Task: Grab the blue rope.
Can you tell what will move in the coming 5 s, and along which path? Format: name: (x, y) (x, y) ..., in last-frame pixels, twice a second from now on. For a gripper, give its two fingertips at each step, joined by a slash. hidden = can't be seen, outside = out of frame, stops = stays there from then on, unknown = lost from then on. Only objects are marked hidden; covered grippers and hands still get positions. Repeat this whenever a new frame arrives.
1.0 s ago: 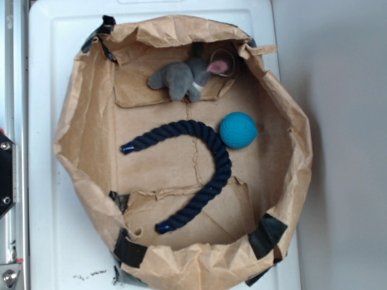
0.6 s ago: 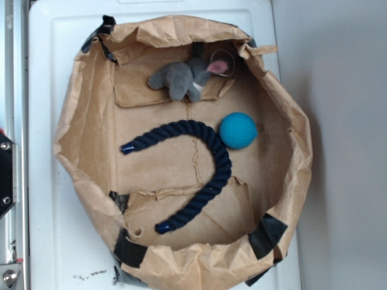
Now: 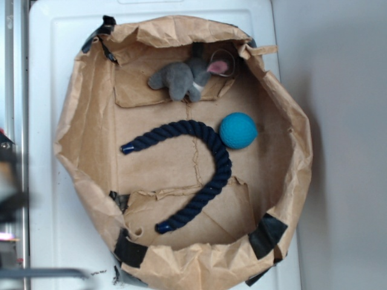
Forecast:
black robot gripper: outside (124, 138)/(142, 196) (151, 118)/(172, 178) (168, 119)/(190, 179) (195, 121)/(219, 180) (195, 137)/(215, 190) (169, 149)/(188, 199) (160, 161)/(178, 209) (189, 175)/(204, 219) (198, 180)/(211, 212) (203, 184)/(213, 204)

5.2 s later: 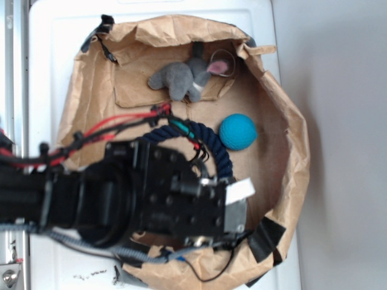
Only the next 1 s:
dark blue rope: (189, 171) (196, 139) (195, 116)
turquoise ball: (238, 132) (245, 112) hidden
black robot gripper: (204, 186)/(213, 201) (213, 153)/(223, 169) (212, 127)/(223, 145)

